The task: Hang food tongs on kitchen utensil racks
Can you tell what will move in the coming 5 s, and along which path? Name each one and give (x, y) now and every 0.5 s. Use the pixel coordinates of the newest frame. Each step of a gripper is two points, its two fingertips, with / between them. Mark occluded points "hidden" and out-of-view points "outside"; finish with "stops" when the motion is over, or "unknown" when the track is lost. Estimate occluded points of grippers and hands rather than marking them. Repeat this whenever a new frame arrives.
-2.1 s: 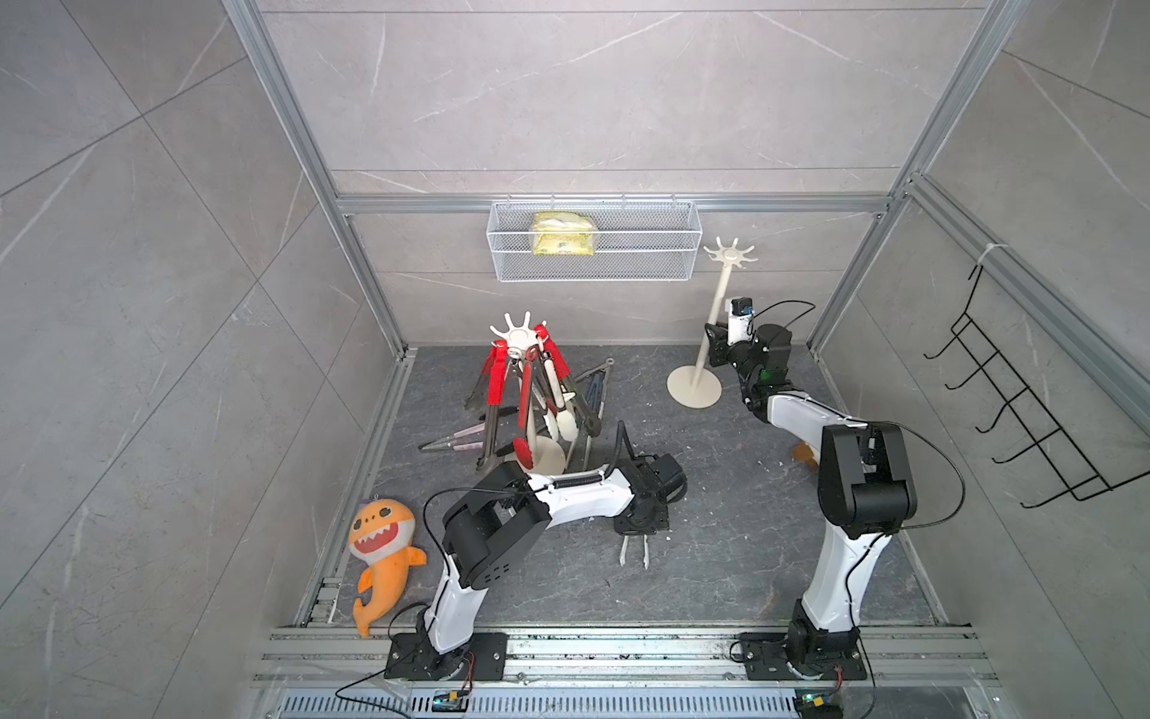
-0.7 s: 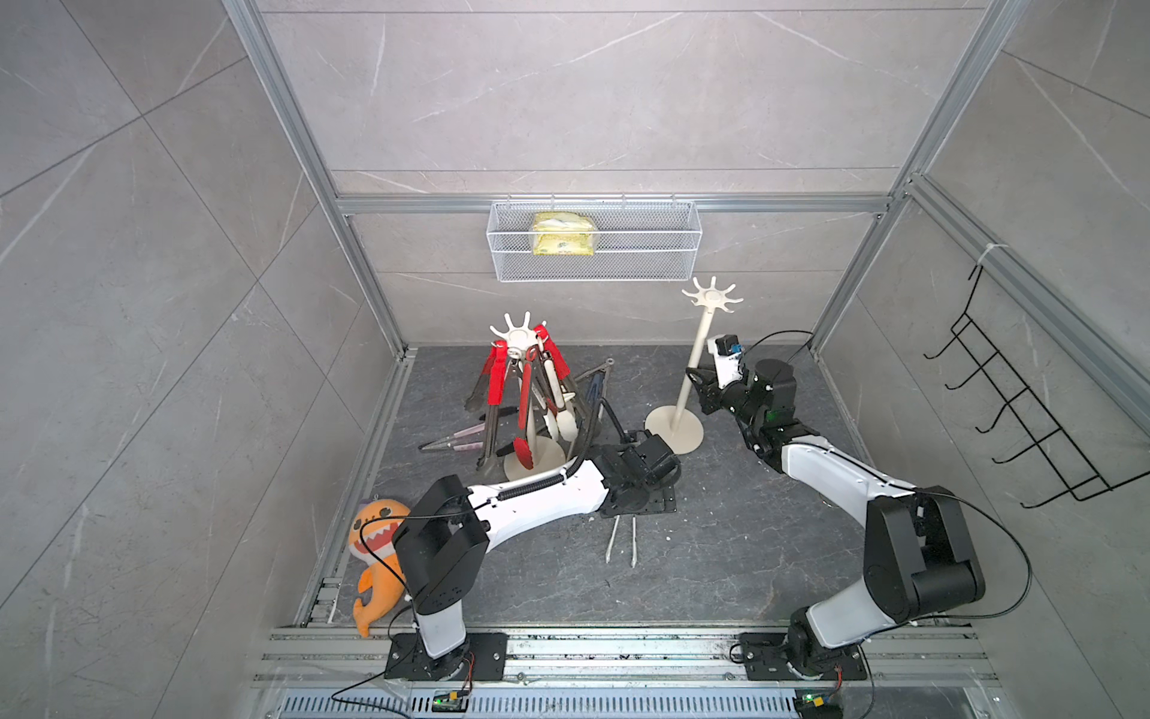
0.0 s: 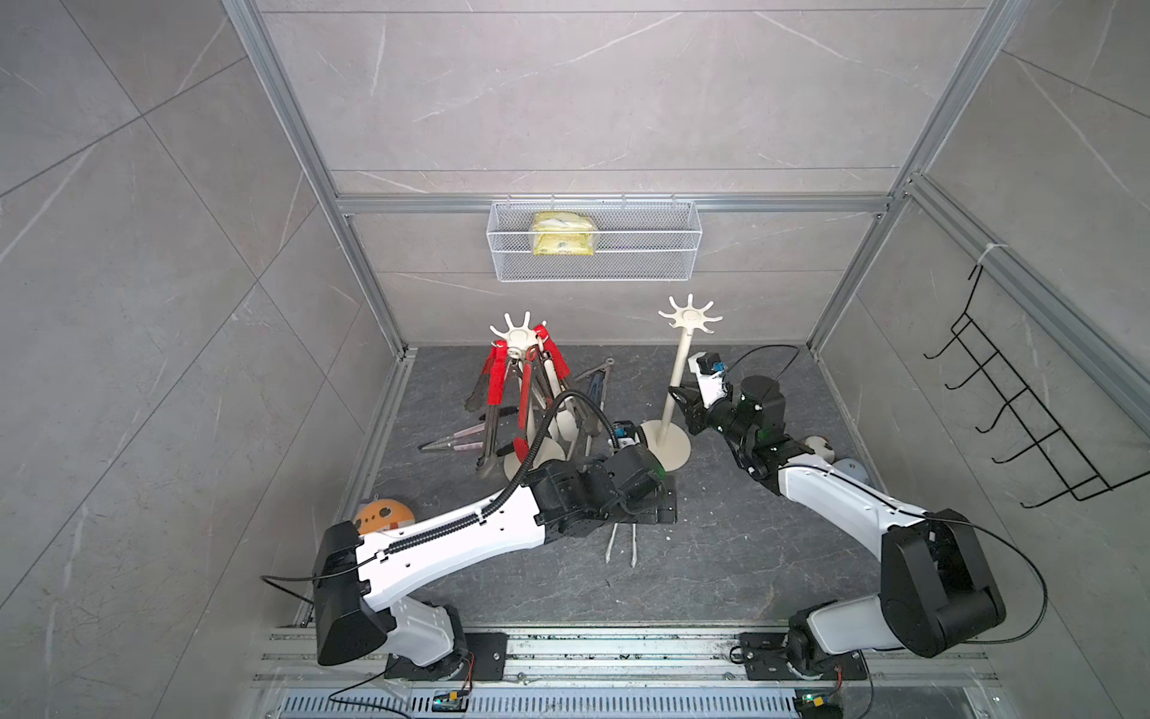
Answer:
small white-tipped tongs: (624, 525) (624, 525) (624, 525) (624, 525) (624, 525) (624, 525) (624, 525) (622, 497) (620, 469) (646, 440) (679, 409)
robot's left gripper: (621, 497)/(673, 497) (603, 465)/(658, 472) (560, 421)/(616, 440) (502, 405)/(561, 431) (465, 407)/(524, 436) (471, 417)/(529, 448) (471, 422)/(527, 454) (469, 425)/(525, 455) (473, 430)/(529, 459) (482, 429)/(538, 457) (492, 429)/(549, 457)
robot's right gripper: (670, 388)/(676, 384) (662, 393)/(679, 383) (665, 401)/(698, 386) (680, 450)/(708, 446) (667, 510)/(692, 516) (627, 536)/(649, 537) (630, 542)/(643, 542) (631, 540)/(635, 539) (627, 485)/(629, 484) (661, 447)/(664, 445) (696, 417)/(699, 416)

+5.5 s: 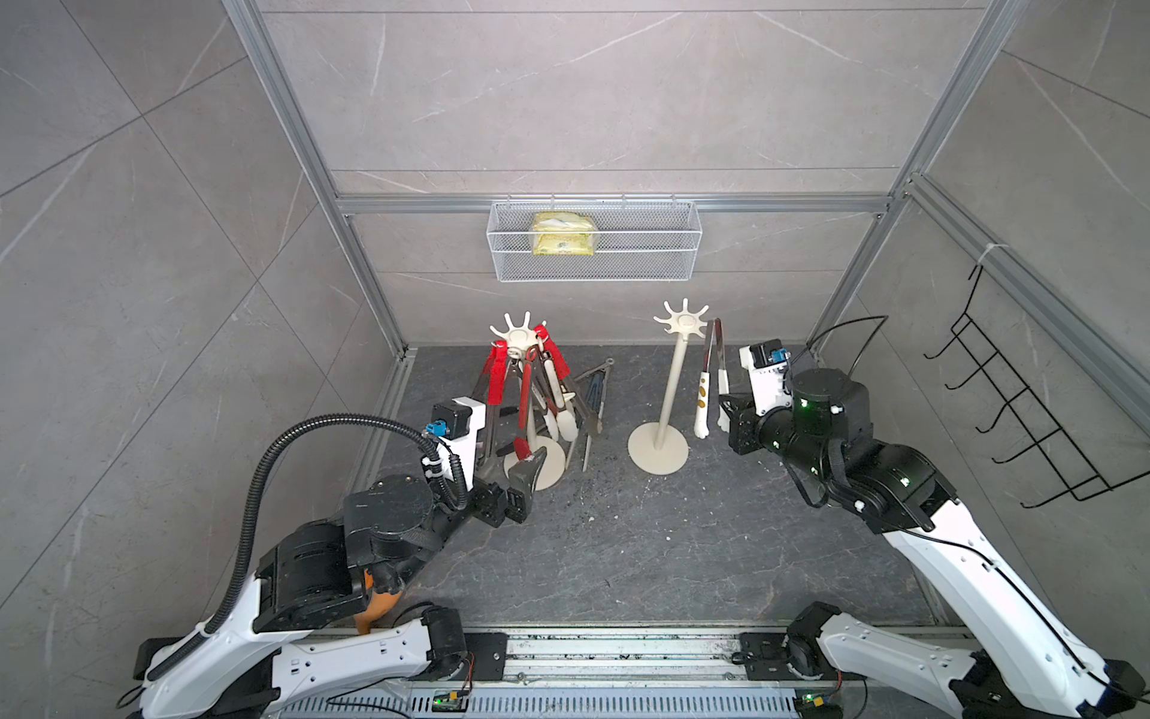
small white-tipped tongs: (712, 379) (701, 373) (695, 375) (688, 368) (703, 370) stops
robot's left gripper: (489, 429)/(547, 452) (488, 431)/(546, 452) (486, 432)/(545, 452) (505, 443)/(562, 462) (501, 461)/(556, 469) (476, 488)/(521, 477) (451, 503)/(494, 482) (449, 484)/(495, 466) (446, 469)/(494, 453) (441, 474)/(489, 458) (432, 484)/(480, 468)
robot's right gripper: (721, 398)/(724, 397) (711, 388)/(714, 388) (701, 397)/(703, 396) (696, 400)/(715, 395) (690, 401)/(719, 395) (691, 411)/(719, 404) (680, 447)/(708, 444) (635, 501)/(664, 501) (609, 508)/(634, 510) (591, 486)/(611, 489) (582, 465)/(599, 470)

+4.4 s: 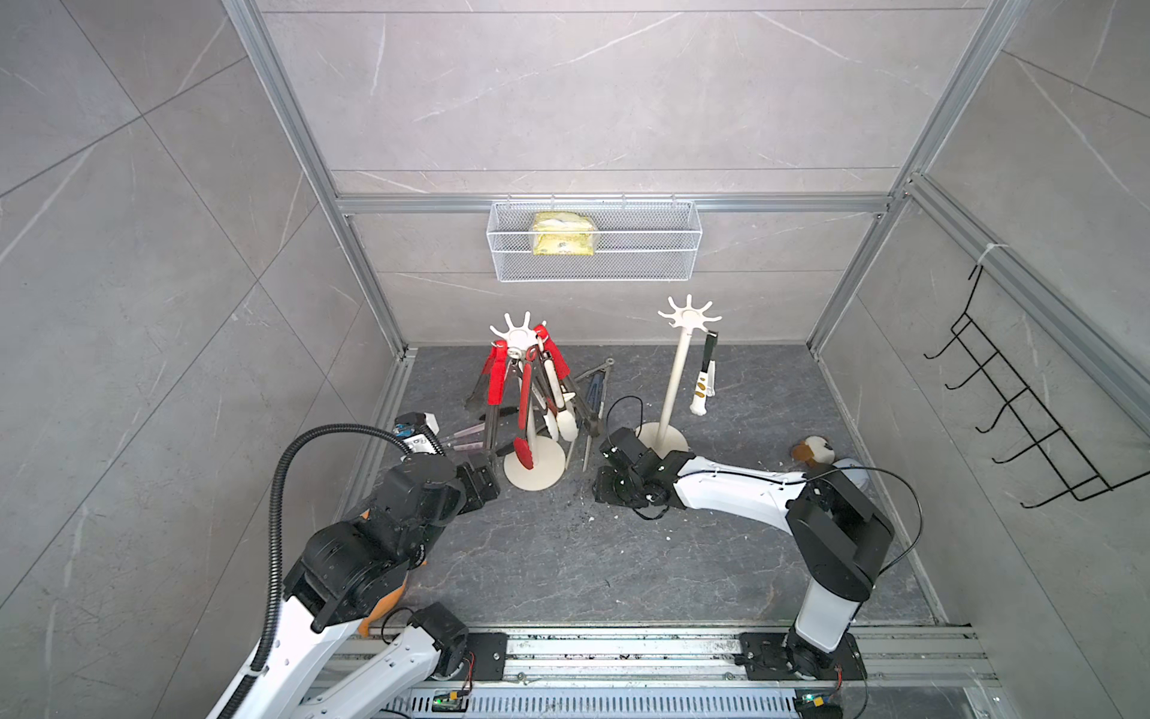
blue tongs with cream tips: (591, 419) (591, 419) (591, 419) (589, 420) (594, 426) (605, 442) (614, 464) (622, 486) (630, 498) stops
wide-open steel tongs: (595, 385) (595, 385) (595, 385) (595, 385) (600, 388) (610, 394) (615, 400) (621, 406) stops
robot's left gripper: (444, 471)/(492, 456) (432, 482)/(481, 467) (430, 487)/(478, 471) (428, 491)/(476, 475) (428, 492)/(476, 476) (428, 495)/(474, 478) (429, 496)/(474, 480) (431, 497)/(476, 481) (451, 489)/(493, 475) (460, 495)/(503, 482) (462, 491)/(509, 485)
robot's right gripper: (593, 489)/(614, 492) (581, 468)/(598, 472) (579, 456)/(593, 460) (586, 457)/(593, 459) (594, 461)/(596, 461) (609, 481)/(611, 481) (622, 505)/(624, 506) (636, 527)/(639, 527) (670, 537)/(672, 536) (659, 534)/(677, 522) (636, 543)/(654, 533)

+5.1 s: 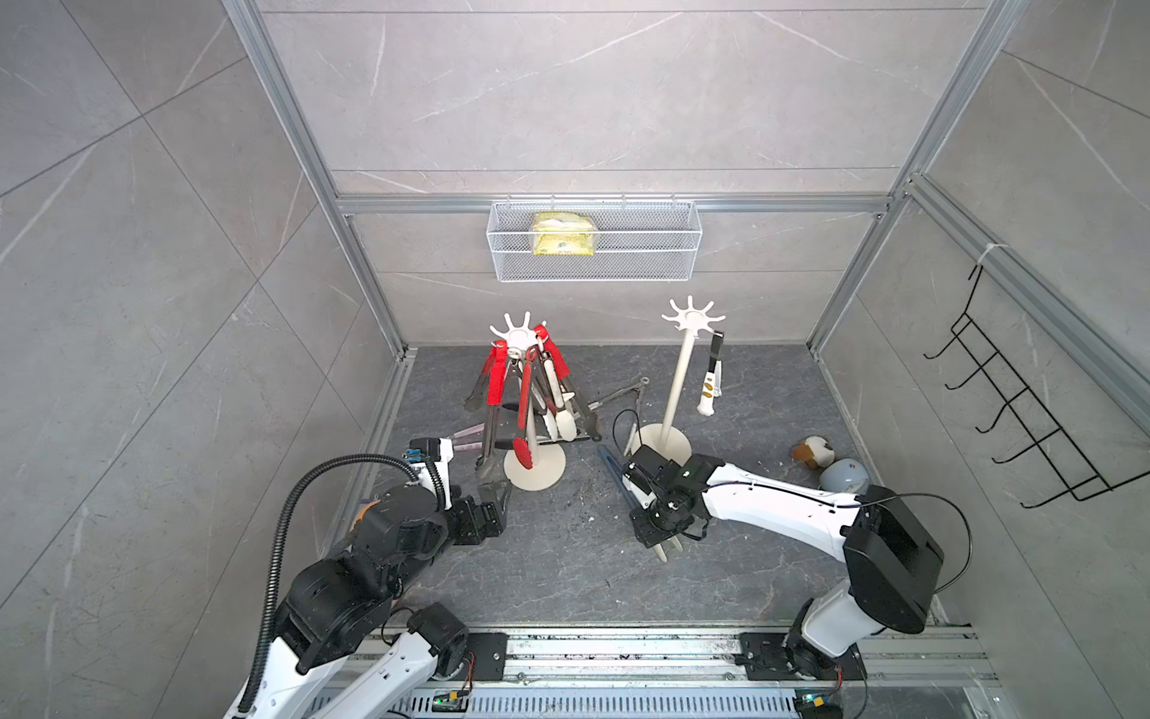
blue tongs with cream tips: (636, 500) (636, 500) (636, 500) (640, 495) (648, 493) (653, 492) (647, 474) (653, 444) (660, 412) (673, 387) (687, 368)
robot's left gripper: (463, 490)/(510, 485) (472, 473)/(519, 484) (472, 468)/(519, 488) (472, 468)/(519, 488) (478, 461)/(525, 482) (483, 457)/(530, 477) (487, 454)/(534, 473) (492, 452)/(539, 470) (486, 449)/(535, 464) stops
robot's right gripper: (638, 538)/(656, 529) (639, 532)/(652, 526) (642, 528)/(645, 526) (645, 524)/(648, 522) (659, 526)/(662, 524) (665, 527)/(668, 525) (660, 512)/(662, 509) (663, 488)/(666, 485) (668, 462)/(671, 459) (690, 426)/(695, 423) (681, 420)/(685, 418)

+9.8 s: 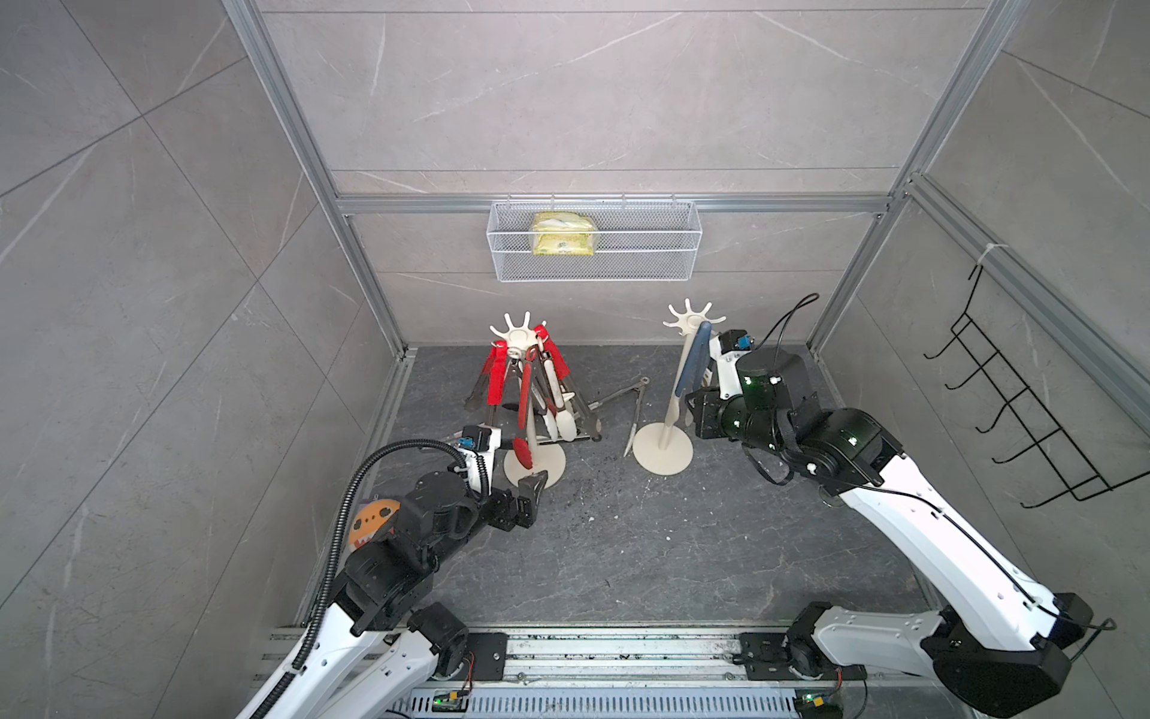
robot's left gripper: (499, 463)/(546, 475) (503, 462)/(549, 474) (502, 460)/(548, 473) (501, 460)/(548, 473) (501, 460)/(548, 473) (501, 460)/(547, 473) (500, 457)/(547, 470) (500, 456)/(547, 469) (534, 460)/(574, 470) (586, 458)/(624, 468) (622, 450)/(649, 455)
robot's right gripper: (686, 399)/(694, 398) (702, 385)/(707, 385) (698, 353)/(699, 353) (707, 335)/(708, 335) (702, 333)/(703, 333) (718, 341)/(724, 342) (723, 411)/(737, 416) (716, 482)/(736, 494) (713, 484)/(738, 494) (728, 458)/(763, 454) (731, 458)/(774, 445)

